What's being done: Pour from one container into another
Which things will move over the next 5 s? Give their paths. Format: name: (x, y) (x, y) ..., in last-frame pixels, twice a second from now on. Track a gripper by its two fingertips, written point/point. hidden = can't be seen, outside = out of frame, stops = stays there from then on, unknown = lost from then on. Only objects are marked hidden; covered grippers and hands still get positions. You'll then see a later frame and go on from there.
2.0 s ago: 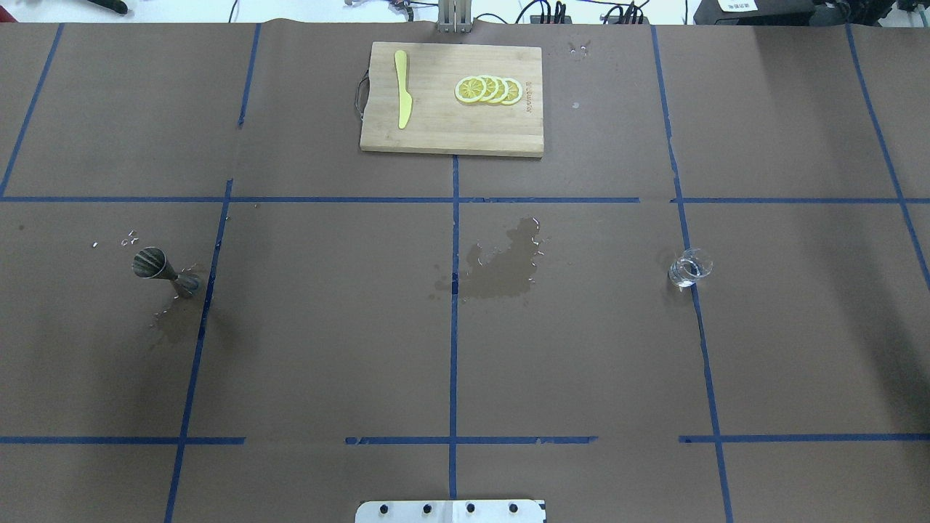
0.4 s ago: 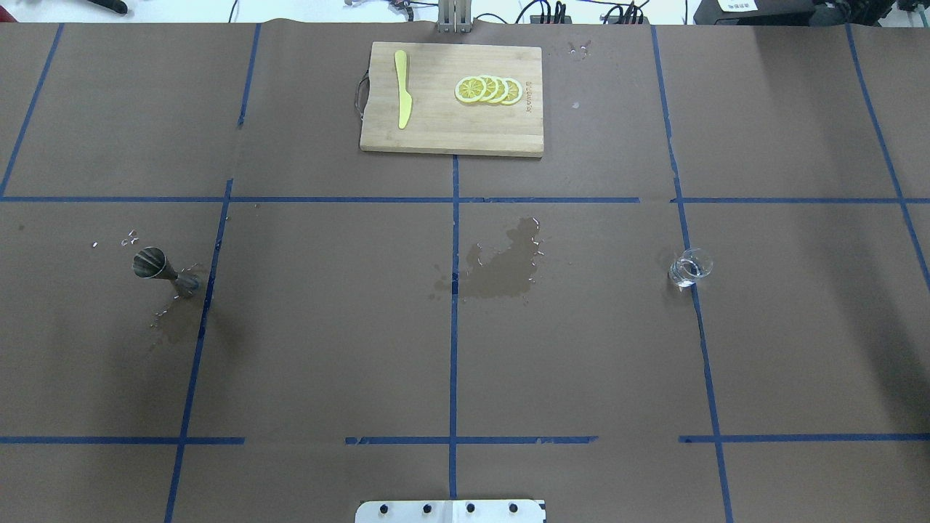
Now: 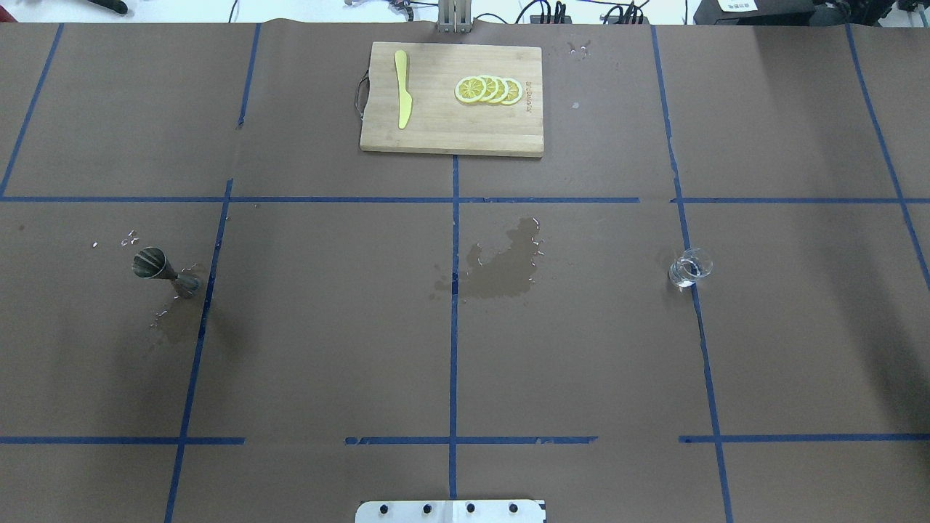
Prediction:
robot's left gripper: outside outside outside outside (49, 166)/(102, 173) (87, 200)/(145, 201) (106, 243)/(167, 245) (106, 262)/(166, 263) (121, 267)/(179, 268) (134, 269)/(186, 270) (144, 262)/(188, 263)
robot's right gripper: outside outside outside (926, 215)/outside (916, 216)/outside stops

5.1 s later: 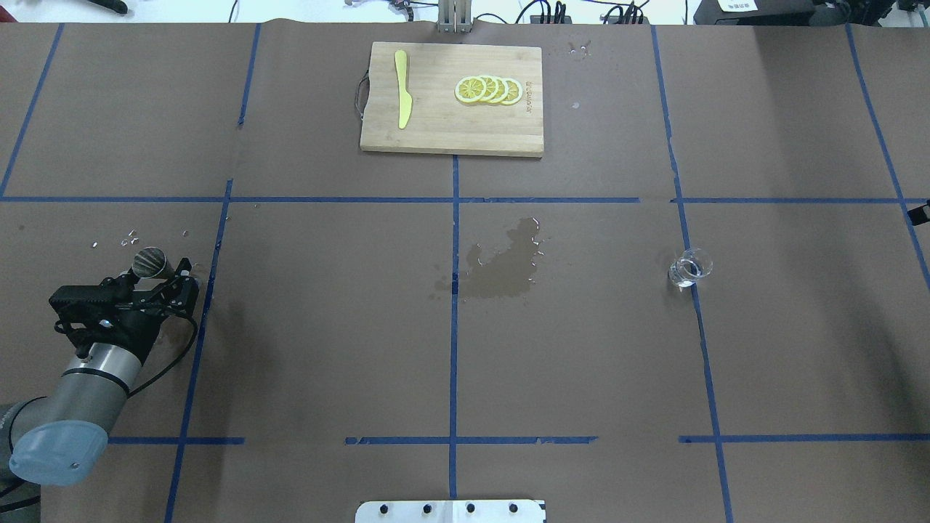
metal jigger: (166, 273) (164, 273) (163, 275) (165, 273) (166, 273) (166, 270) (162, 264) (166, 257) (196, 250) (213, 246) (219, 246)
robot's left gripper: (144, 261)/(188, 262) (145, 256)/(182, 256) (149, 256)/(181, 257) (157, 264)/(187, 264) (165, 268)/(186, 269) (169, 268)/(182, 268) (171, 265)/(184, 265) (171, 250)/(184, 250) (203, 241)/(216, 241) (221, 240)/(234, 241) (227, 239)/(240, 240)
robot's right gripper: (913, 218)/outside (913, 218)/outside (912, 218)/outside (912, 218)/outside (912, 218)/outside (912, 218)/outside (912, 218)/outside (902, 212)/outside (810, 222)/(856, 213) (738, 260)/(789, 255) (687, 308)/(744, 297)

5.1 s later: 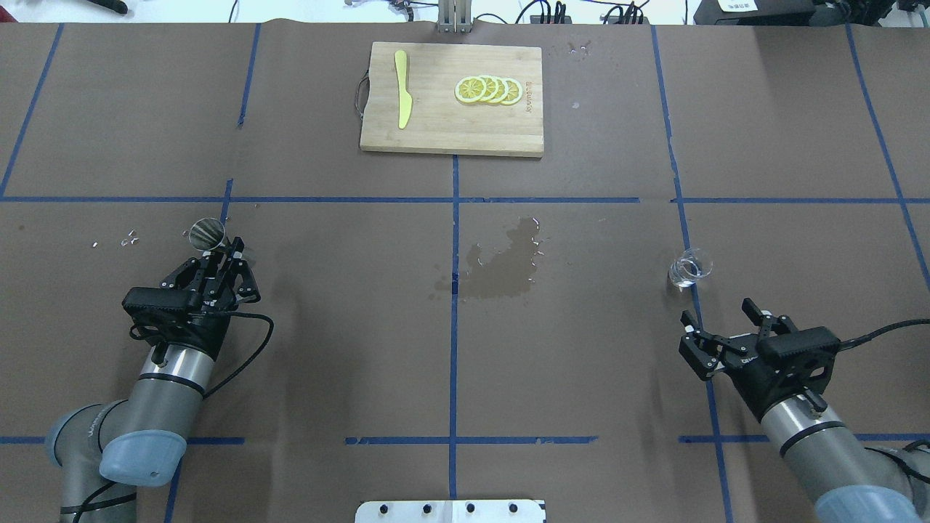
metal jigger: (219, 245) (219, 245) (219, 245) (219, 245) (219, 245) (219, 245) (219, 245) (221, 245) (261, 242) (313, 239) (361, 238)
small clear glass cup: (690, 269) (690, 269) (690, 269) (690, 269) (690, 269) (688, 268) (687, 268) (682, 263) (638, 240) (574, 223) (502, 211)
robot's left gripper: (227, 239)/(240, 240) (227, 239)/(240, 240) (225, 238)/(238, 239) (225, 238)/(238, 239) (226, 239)/(239, 240) (227, 238)/(239, 239) (227, 238)/(240, 239) (227, 239)/(240, 239) (265, 234)/(278, 236) (311, 233)/(324, 235) (360, 233)/(372, 237)
robot's right gripper: (683, 310)/(739, 299) (661, 316)/(717, 306) (660, 300)/(715, 293) (655, 287)/(708, 283) (656, 270)/(709, 268) (653, 262)/(704, 260) (658, 260)/(701, 258) (658, 252)/(686, 249) (618, 227)/(647, 223) (538, 209)/(570, 203) (476, 202)/(509, 195)

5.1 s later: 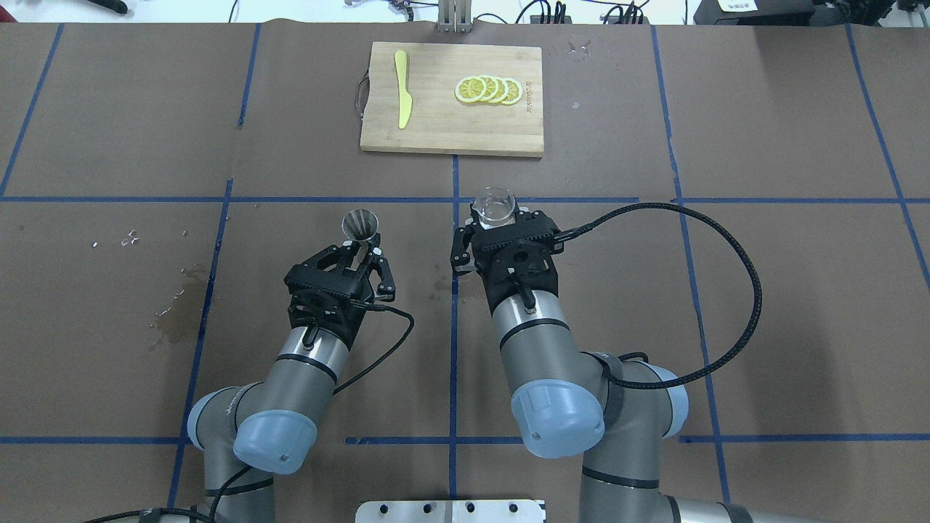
metal jigger: (366, 238) (379, 237) (391, 235) (395, 235) (404, 233) (412, 232) (413, 232) hidden hidden hidden hidden
small clear glass cup: (494, 209) (472, 196) (450, 183) (446, 177) stops
robot's left gripper: (363, 233)/(376, 236) (385, 232)/(397, 235) (392, 231)/(405, 234) (396, 232)/(408, 236) (406, 231)/(418, 235) (413, 230)/(426, 234) stops
robot's right gripper: (471, 202)/(505, 194) (444, 192)/(479, 183) (433, 182)/(469, 170) (431, 178)/(466, 164) (433, 175)/(467, 159) (436, 178)/(468, 160) (438, 183)/(468, 162) (436, 188)/(463, 165) (437, 190)/(461, 165) (438, 187)/(460, 159) (443, 183)/(461, 154)

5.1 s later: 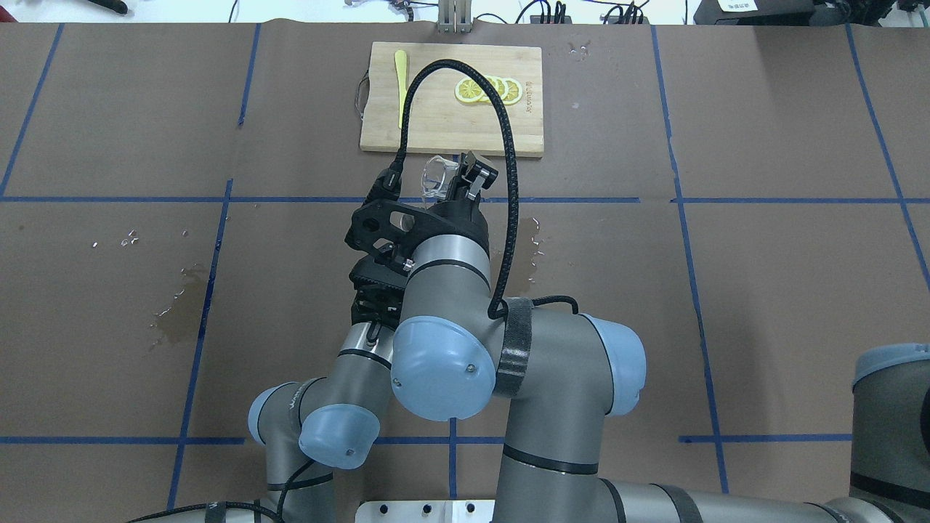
metal jigger: hidden hidden hidden hidden hidden hidden hidden (388, 234) (312, 244) (160, 262) (132, 269)
small clear glass cup: (442, 177) (442, 177) (442, 176) (443, 176) (443, 175) (432, 170) (468, 171) (528, 177) (621, 197) (674, 217) (683, 220)
robot's left gripper: (419, 231)/(432, 235) (419, 231)/(432, 235) (420, 232)/(433, 235) (420, 232)/(433, 235) (420, 232)/(433, 235) (420, 231)/(432, 235) (420, 229)/(432, 233) (393, 232)/(405, 236) (320, 240)/(332, 244) (175, 258)/(187, 261) (138, 265)/(150, 267)
robot's right gripper: (443, 182)/(461, 153) (439, 176)/(453, 145) (441, 177)/(452, 144) (443, 177)/(452, 144) (443, 176)/(450, 143) (431, 171)/(440, 138) (444, 168)/(467, 139) (514, 180)/(550, 167) (602, 197)/(636, 190) (649, 215)/(681, 209) (657, 218)/(689, 213)

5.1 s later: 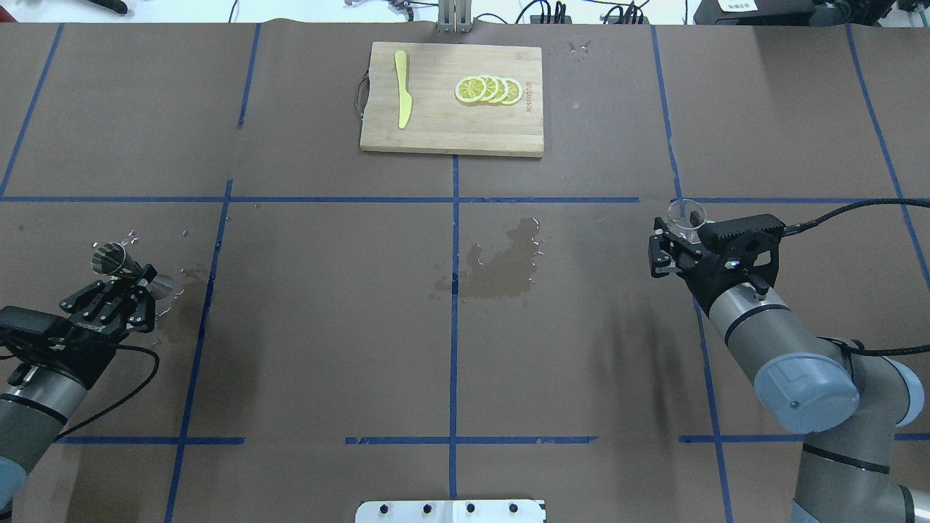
metal jigger: (129, 270) (143, 277) (156, 284) (167, 289) stops
small clear glass cup: (684, 221) (681, 221) (677, 221) (674, 221) (672, 220) (670, 220) (666, 218) stops
robot's left gripper: (142, 265)/(154, 267) (167, 271)/(179, 274) (172, 279)/(184, 282) (176, 285)/(188, 288) (175, 285)/(187, 288) (169, 282)/(181, 285) (169, 283)/(181, 286) (170, 284)/(182, 286) (170, 284)/(185, 288) (164, 284)/(189, 290) (151, 295)/(202, 310)
robot's right gripper: (657, 218)/(688, 213) (655, 219)/(686, 213) (653, 220)/(685, 214) (645, 218)/(677, 212) (644, 217)/(675, 212) (642, 216)/(673, 211) (640, 216)/(671, 211) (633, 213)/(665, 208) stops

